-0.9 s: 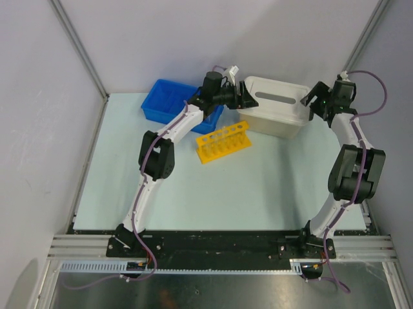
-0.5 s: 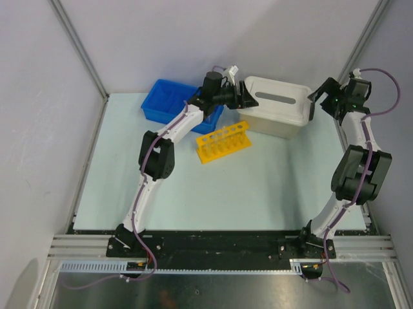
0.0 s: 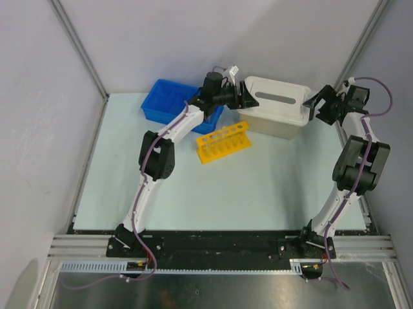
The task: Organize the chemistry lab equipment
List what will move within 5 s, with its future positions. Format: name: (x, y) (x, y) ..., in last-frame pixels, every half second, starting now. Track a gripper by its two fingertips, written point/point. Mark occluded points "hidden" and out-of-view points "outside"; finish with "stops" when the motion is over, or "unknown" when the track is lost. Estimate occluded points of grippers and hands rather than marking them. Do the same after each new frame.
robot's left gripper: (249, 105)/(259, 104) (250, 105)/(259, 105) (250, 106)/(259, 105) (250, 106)/(259, 105) (250, 106)/(259, 105) (240, 100)/(250, 98) (222, 94)/(234, 90) (228, 102)/(239, 98) (238, 102)/(248, 99) (237, 101)/(244, 100) (237, 100)/(244, 100)
robot's right gripper: (305, 104)/(317, 115) (301, 107)/(309, 113) (301, 106)/(310, 111) (301, 104)/(309, 107) stops

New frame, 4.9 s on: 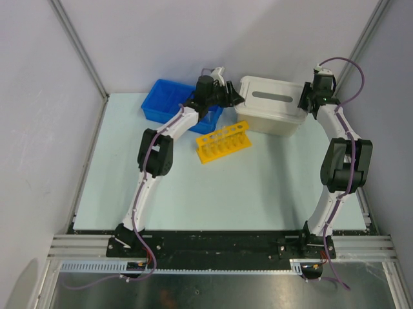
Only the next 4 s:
robot's left gripper: (237, 100)/(244, 100) (237, 100)/(244, 100) (238, 100)/(245, 100) (238, 99)/(245, 100) (235, 89)/(250, 91) (232, 72)/(246, 77) (203, 100)/(217, 111) (179, 124)/(194, 139) (180, 125)/(195, 138)
robot's right gripper: (301, 104)/(308, 105) (301, 104)/(307, 105) (301, 104)/(307, 105) (300, 104)/(307, 105) (295, 98)/(315, 104) (286, 88)/(307, 94) (280, 117)/(303, 117) (272, 142)/(291, 143) (273, 142)/(292, 142)

